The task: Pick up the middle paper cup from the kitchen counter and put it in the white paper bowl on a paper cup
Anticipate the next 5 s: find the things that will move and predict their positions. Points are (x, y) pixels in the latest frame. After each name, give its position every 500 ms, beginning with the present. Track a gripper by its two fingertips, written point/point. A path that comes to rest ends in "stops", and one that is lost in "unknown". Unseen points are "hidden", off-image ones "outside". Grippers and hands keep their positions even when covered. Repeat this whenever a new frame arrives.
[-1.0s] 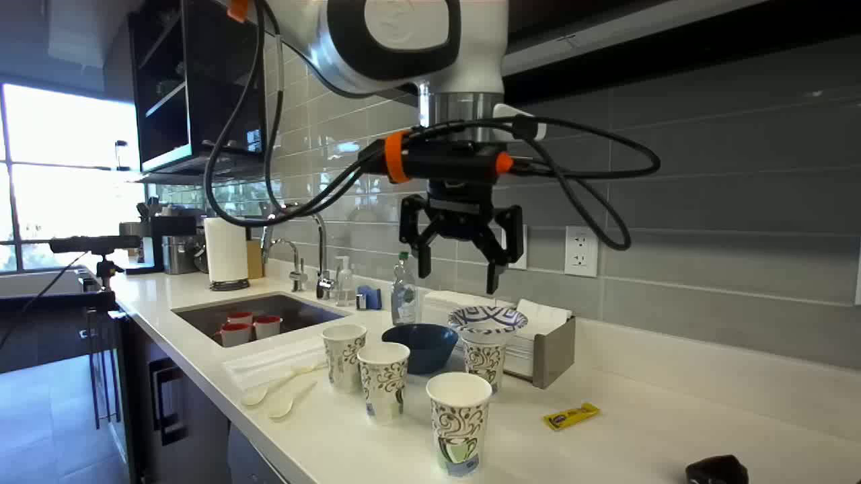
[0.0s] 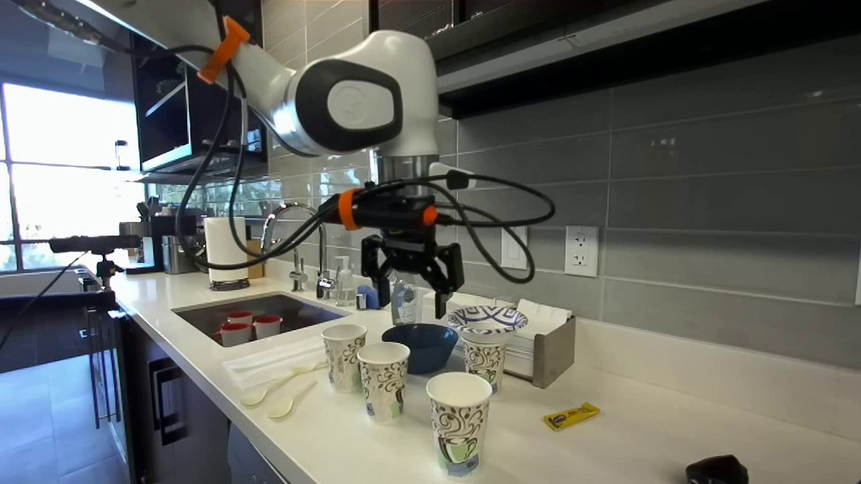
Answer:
patterned paper cup: (383, 382) (383, 382) (383, 382) (383, 382) (383, 382) (382, 382) (379, 374) (373, 358) (378, 341) (398, 294) (413, 276)
gripper: (440, 316)/(389, 306) (403, 344)/(356, 334) (399, 351)/(353, 342) (411, 357)/(366, 348) (410, 365)/(379, 358) (398, 366)/(391, 365) (399, 354)/(397, 354) (391, 329)/(390, 328) (394, 328)/(392, 327) (413, 273)/(411, 272) (431, 255)/(430, 255)

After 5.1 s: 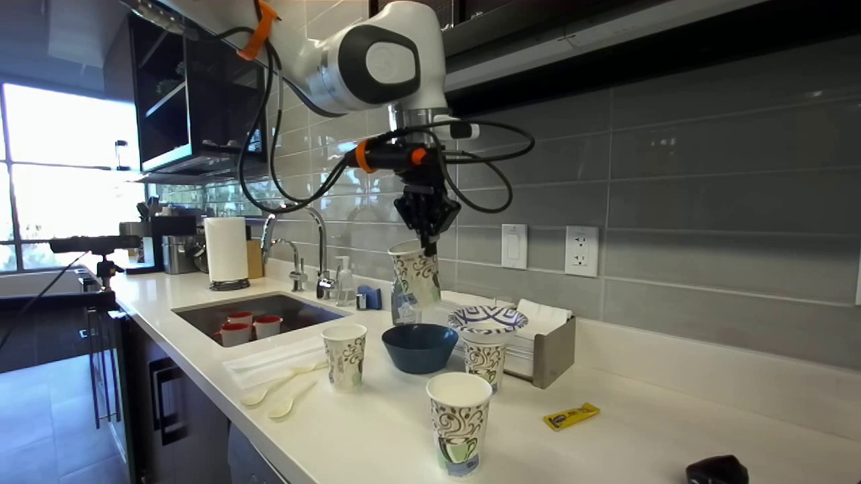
patterned paper cup: (417, 274) (440, 271) (460, 277) (469, 287) (479, 294) (480, 298) stops
gripper: (431, 256)/(430, 255) (451, 252)/(450, 251) (469, 260)/(468, 260) (477, 270)/(476, 269) (485, 277)/(484, 276) (485, 283)/(485, 282) (485, 288)/(484, 286) (492, 286)/(482, 274) (518, 254)/(493, 239) (516, 220)/(477, 208) (503, 218)/(458, 207)

